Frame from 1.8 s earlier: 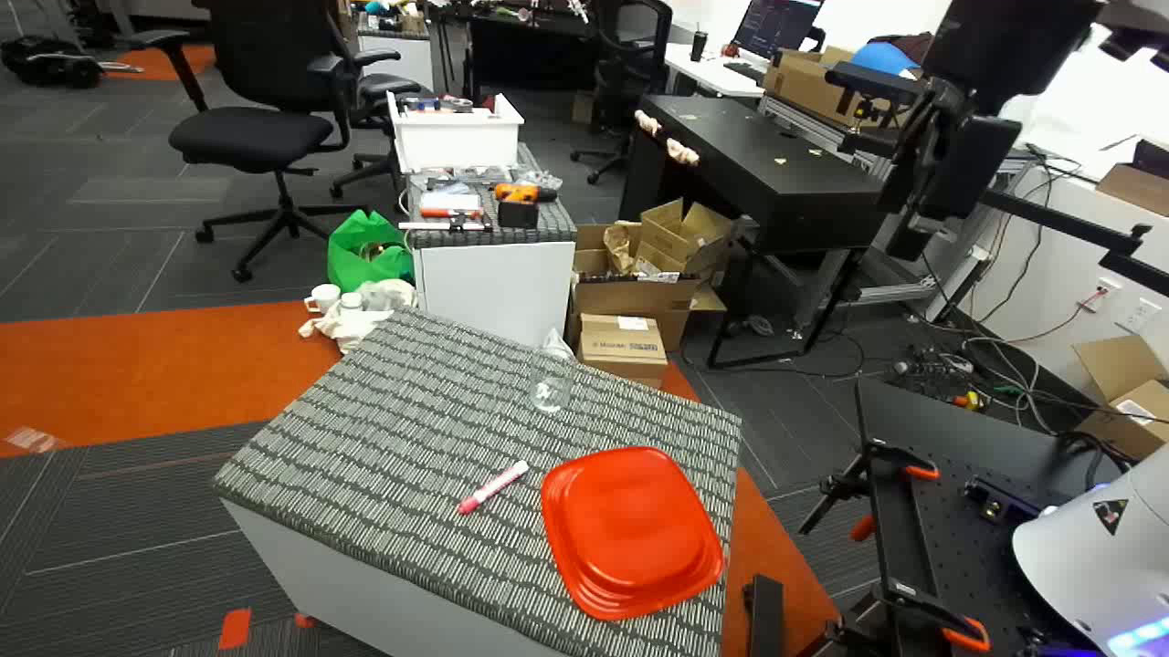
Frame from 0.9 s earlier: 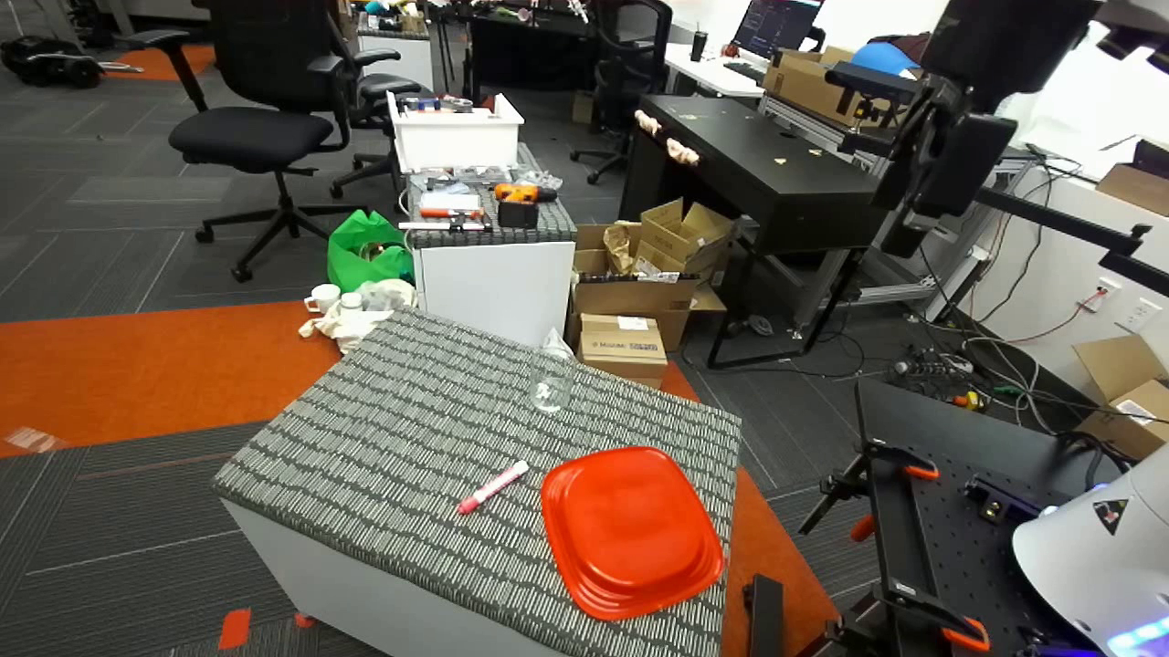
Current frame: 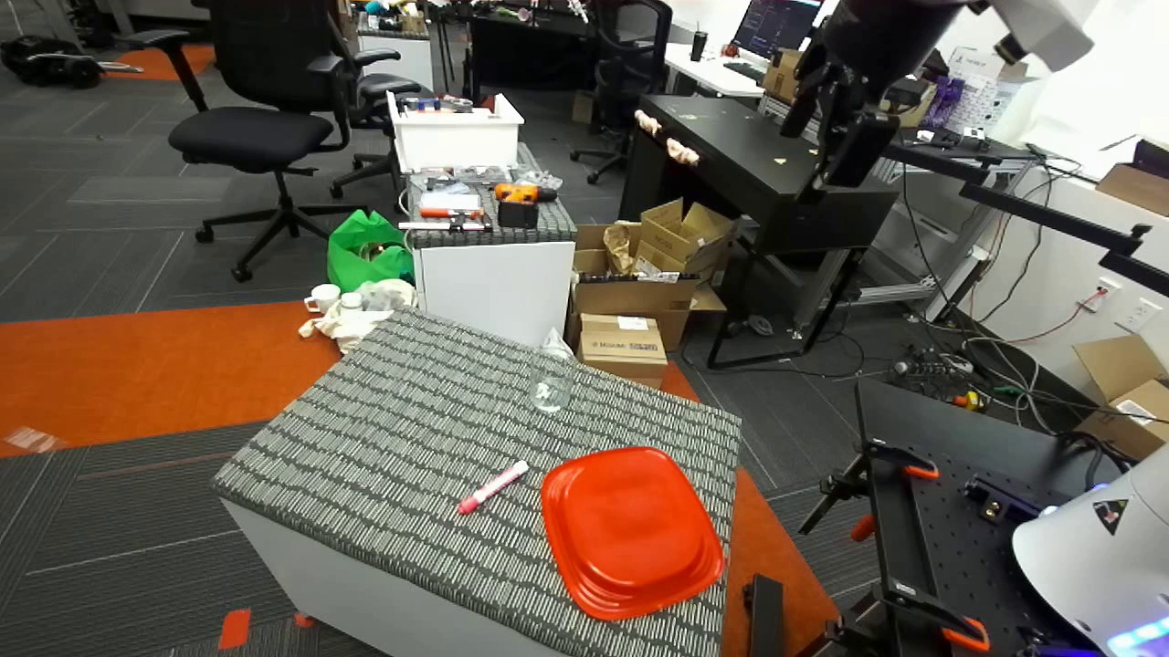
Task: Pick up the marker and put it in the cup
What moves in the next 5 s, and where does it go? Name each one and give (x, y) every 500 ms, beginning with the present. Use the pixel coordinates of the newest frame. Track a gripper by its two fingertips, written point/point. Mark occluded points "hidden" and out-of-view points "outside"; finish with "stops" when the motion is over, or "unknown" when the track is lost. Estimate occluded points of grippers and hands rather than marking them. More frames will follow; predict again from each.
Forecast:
gripper: (787, 136)/(803, 198) (711, 151)/(745, 211) (646, 190)/(678, 251) (613, 250)/(645, 308) (600, 266)/(632, 322) (603, 270)/(634, 323) (577, 298)/(615, 346) (533, 353)/(570, 401) (509, 393)/(544, 440) (493, 413)/(525, 458) (493, 429)/(522, 471)

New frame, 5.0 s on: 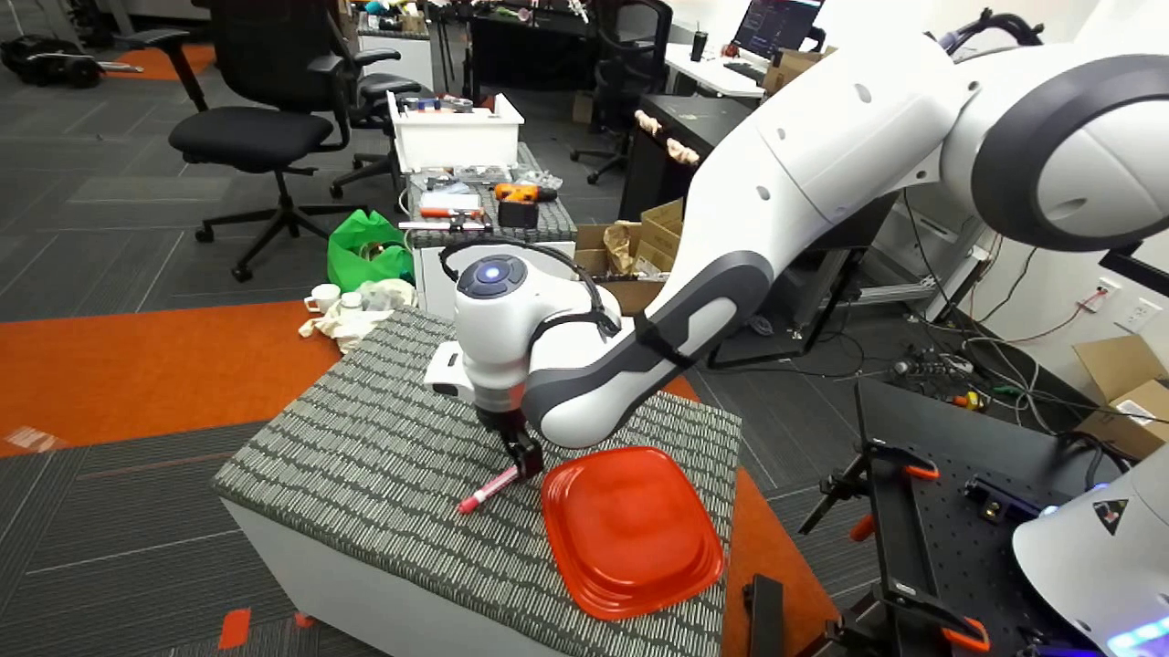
pink and white marker: (493, 487) (493, 487) (493, 487) (493, 487) (493, 488) (494, 491) (495, 493) (496, 478) (497, 451) (499, 423) (525, 388)
gripper: (493, 429)/(522, 471) (492, 434)/(520, 475) (492, 439)/(521, 480) (490, 440)/(519, 481) (490, 455)/(521, 495) (495, 468)/(520, 497) (501, 485)/(508, 493) (495, 479)/(502, 488) (486, 454)/(492, 464) (503, 419)/(507, 430) (522, 367)/(524, 378)

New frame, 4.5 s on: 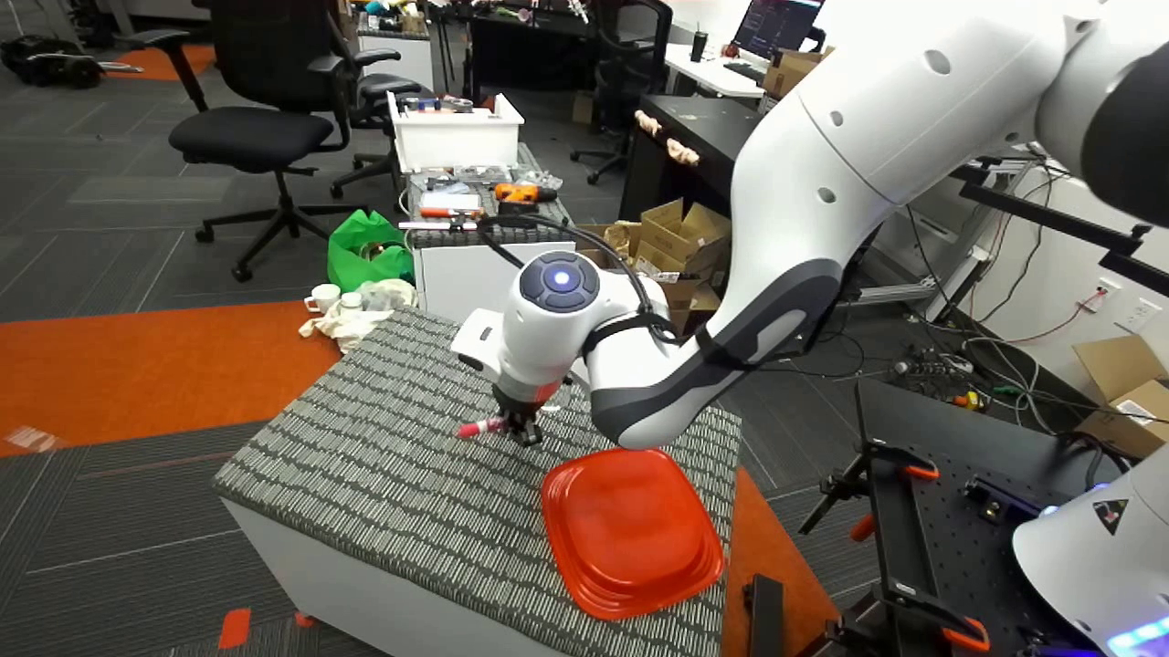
pink and white marker: (499, 422) (527, 386) (556, 350) (581, 319) hidden hidden hidden hidden hidden hidden hidden
gripper: (504, 416)/(508, 427) (523, 364)/(525, 376) (555, 341)/(557, 352) (593, 307)/(596, 318) (612, 295)/(617, 305) (590, 295)/(596, 304) (574, 308)/(581, 315) (584, 309)/(591, 315) (579, 316)/(587, 322) (580, 326)/(588, 332) (578, 323)/(598, 337)

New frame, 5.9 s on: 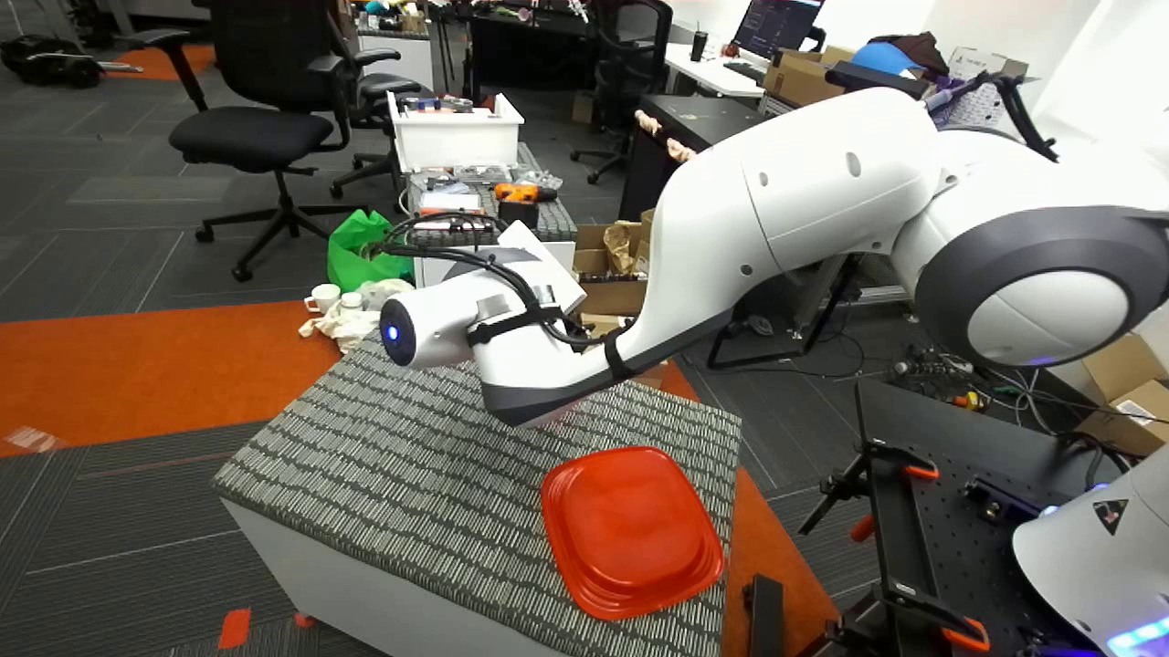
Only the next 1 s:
gripper: (555, 290)/(589, 327) (548, 311)/(571, 359) (509, 345)/(517, 399)

